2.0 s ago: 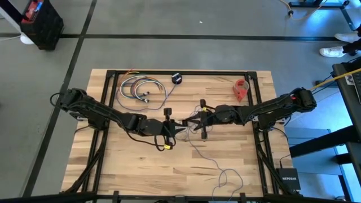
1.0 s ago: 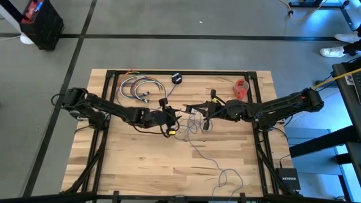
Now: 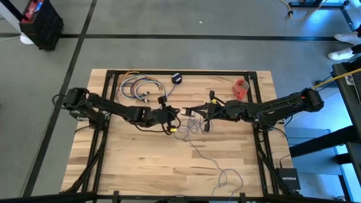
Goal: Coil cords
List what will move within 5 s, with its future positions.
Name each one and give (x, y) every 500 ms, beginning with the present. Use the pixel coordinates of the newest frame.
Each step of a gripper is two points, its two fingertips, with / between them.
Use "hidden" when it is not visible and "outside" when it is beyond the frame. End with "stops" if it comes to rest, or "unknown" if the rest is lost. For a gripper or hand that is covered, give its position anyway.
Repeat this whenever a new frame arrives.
robot's left gripper: (180, 109)/(180, 109) (175, 106)/(175, 106) (178, 111)/(178, 112) (181, 114)/(181, 114) (173, 112)/(175, 115) (170, 103)/(172, 108) (171, 102)/(173, 107) (170, 105)/(170, 105) (163, 102)/(163, 102) (168, 107)/(168, 107) (178, 108)/(178, 108)
robot's right gripper: (191, 108)/(191, 108) (188, 111)/(189, 111) (186, 103)/(187, 103) (185, 102)/(185, 102) (183, 100)/(183, 100) (182, 98)/(182, 98) (180, 101)/(180, 101) (179, 103)/(179, 103) (178, 108)/(178, 108) (180, 102)/(180, 101) (178, 101)/(178, 101)

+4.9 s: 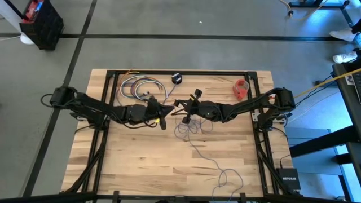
robot's left gripper: (175, 108)/(175, 108) (179, 111)/(179, 111) (178, 111)/(178, 111) (178, 110)/(178, 110) (177, 110)/(177, 110) (169, 103)/(169, 103) (170, 106)/(170, 106) (172, 111)/(172, 111) (171, 112)/(172, 115) (180, 113)/(182, 118) (186, 114)/(188, 119)
robot's right gripper: (179, 100)/(179, 100) (174, 101)/(174, 101) (175, 98)/(175, 97) (180, 94)/(180, 93) (182, 95)/(182, 94) (185, 106)/(185, 106) (180, 102)/(180, 102) (179, 100)/(179, 100) stops

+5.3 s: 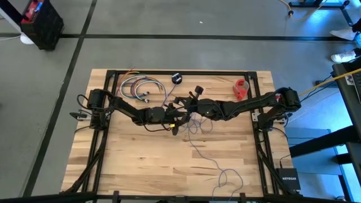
robot's left gripper: (188, 115)/(189, 120) (194, 113)/(195, 119) (194, 116)/(194, 116) (189, 115)/(189, 115) (186, 114)/(186, 114) (181, 110)/(181, 110) (182, 110)/(182, 110) (188, 115)/(188, 115) (190, 115)/(190, 115) (187, 118)/(187, 118) (173, 118)/(175, 123)
robot's right gripper: (179, 98)/(179, 97) (179, 97)/(179, 97) (179, 98)/(179, 98) (185, 104)/(185, 104) (189, 107)/(189, 107) (194, 113)/(194, 113) (190, 111)/(190, 111) (183, 106)/(183, 105) stops

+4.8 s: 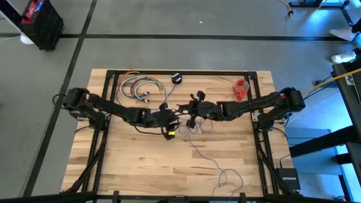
robot's left gripper: (179, 118)/(180, 123) (166, 116)/(168, 120) (166, 115)/(167, 120) (166, 114)/(168, 119) (166, 113)/(168, 119) (165, 114)/(167, 120) (169, 114)/(171, 121) (176, 114)/(178, 120) (189, 116)/(191, 123) (190, 111)/(192, 117) (192, 112)/(192, 113)

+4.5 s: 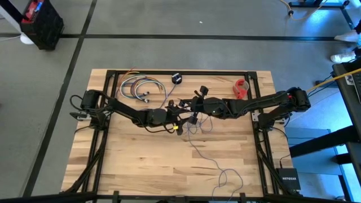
robot's left gripper: (190, 111)/(192, 117) (192, 112)/(192, 113) (194, 109)/(194, 109) (193, 111)/(193, 111) (193, 112)/(193, 112) (193, 111)/(193, 112) (193, 111)/(193, 112) (184, 108)/(184, 108) (177, 105)/(177, 105) (179, 112)/(179, 112) (180, 115)/(180, 115)
robot's right gripper: (184, 101)/(184, 101) (183, 101)/(184, 101) (181, 100)/(181, 100) (181, 100)/(181, 100) (190, 104)/(190, 103) (193, 102)/(193, 102) (193, 99)/(193, 98) (197, 108)/(197, 108) (195, 109)/(195, 108) (191, 105)/(191, 105) (186, 108)/(186, 108)

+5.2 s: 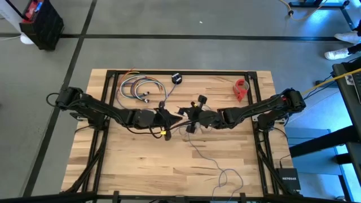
robot's left gripper: (182, 118)/(182, 118) (183, 118)/(183, 118) (183, 116)/(183, 116) (182, 116)/(182, 116) (178, 111)/(178, 111) (176, 113)/(176, 113) (180, 116)/(180, 116) (181, 115)/(181, 115) (181, 115)/(181, 115) (178, 113)/(179, 113) (175, 109)/(175, 109)
robot's right gripper: (183, 109)/(183, 109) (178, 105)/(178, 105) (188, 106)/(188, 106) (190, 106)/(190, 106) (193, 115)/(193, 114) (188, 110)/(188, 110) (180, 108)/(180, 107) (176, 104)/(176, 104) (184, 101)/(184, 101) (188, 102)/(188, 101) (191, 112)/(191, 112)

